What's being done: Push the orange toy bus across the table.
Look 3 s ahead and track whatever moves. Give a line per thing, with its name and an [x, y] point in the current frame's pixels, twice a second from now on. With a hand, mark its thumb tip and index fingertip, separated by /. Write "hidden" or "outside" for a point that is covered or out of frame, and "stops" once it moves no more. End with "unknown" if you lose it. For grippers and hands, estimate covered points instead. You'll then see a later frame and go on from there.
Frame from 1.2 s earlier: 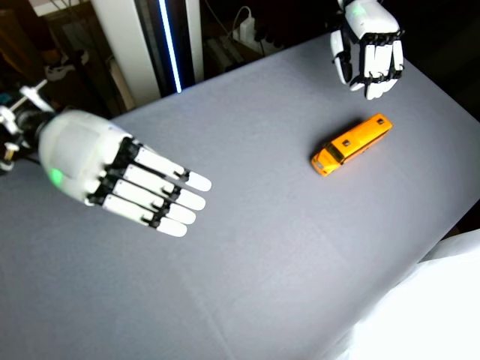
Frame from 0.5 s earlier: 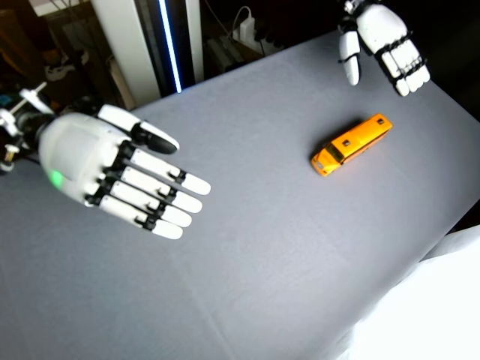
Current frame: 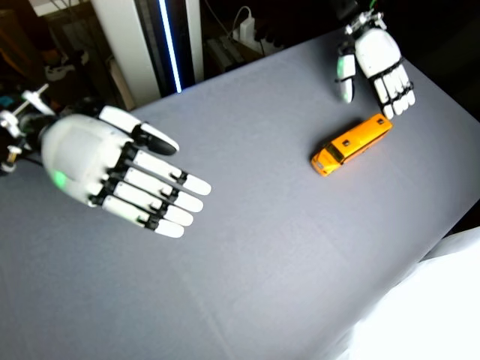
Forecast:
orange toy bus: [352, 145] [340, 152] [327, 160] [295, 181] [274, 194] [255, 206] [245, 212]
left robot hand: [176, 150]/[209, 190] [177, 150]/[209, 189] [177, 150]/[210, 189] [180, 149]/[213, 186] [178, 141]/[210, 175] [175, 130]/[207, 162] [173, 124]/[205, 154]
right robot hand: [348, 101]/[389, 117] [342, 107]/[382, 125] [332, 113]/[371, 134] [305, 120]/[342, 146] [307, 102]/[352, 128] [317, 80]/[371, 103] [323, 66]/[383, 88]

